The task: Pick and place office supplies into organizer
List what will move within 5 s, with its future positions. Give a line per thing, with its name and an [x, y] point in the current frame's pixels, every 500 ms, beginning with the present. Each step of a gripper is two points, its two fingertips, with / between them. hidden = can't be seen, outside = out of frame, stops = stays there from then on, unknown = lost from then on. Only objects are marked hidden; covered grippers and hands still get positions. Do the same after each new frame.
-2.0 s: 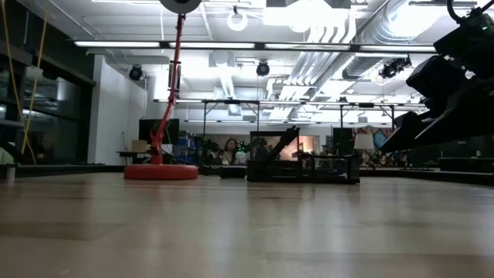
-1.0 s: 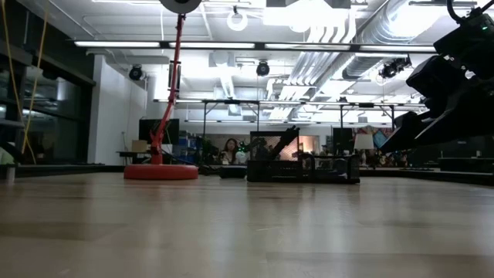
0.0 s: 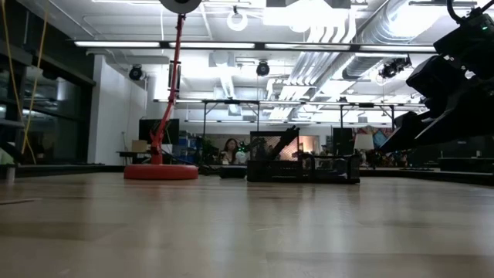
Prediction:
red-handled scissors: [2, 203] [27, 163] [64, 108] [138, 94] [203, 83] [235, 66] [241, 63] [242, 72] [244, 88] [250, 104] [256, 121]
robot's left gripper: outside outside [4, 129]/[4, 129] [127, 100]/[127, 100] [190, 79]/[190, 79] [211, 54]/[211, 54] [208, 44]/[208, 44] [217, 42]/[217, 42] [220, 54]/[220, 54] [227, 77]/[227, 77] [242, 96]/[242, 96]

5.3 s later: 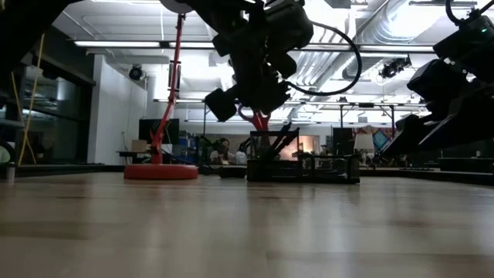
robot's left gripper: [244, 97]/[244, 97] [263, 108]/[257, 114] [248, 67]/[242, 85] [261, 57]/[268, 66] [313, 79]/[325, 79] [268, 137]/[273, 141] [217, 146]/[212, 148] [178, 129]/[166, 128] [160, 118]/[147, 116] [157, 101]/[148, 98] [142, 85]/[134, 78]
robot's right gripper: [418, 150]/[385, 157] [418, 151]/[385, 157] [418, 151]/[385, 157] [419, 152]/[386, 158] [420, 153]/[387, 159] [421, 155]/[387, 160] [417, 150]/[384, 155] [387, 110]/[366, 126] [389, 81]/[365, 99] [401, 61]/[378, 83] [405, 51]/[383, 74]

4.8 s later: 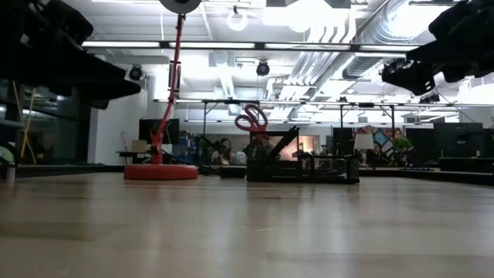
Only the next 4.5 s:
robot's left gripper: [149, 93]/[141, 87] [130, 76]/[121, 68] [122, 61]/[111, 50] [124, 69]/[113, 62] stops
robot's right gripper: [405, 60]/[382, 82] [401, 47]/[382, 70] [393, 50]/[380, 70] [391, 74]/[383, 88] stops

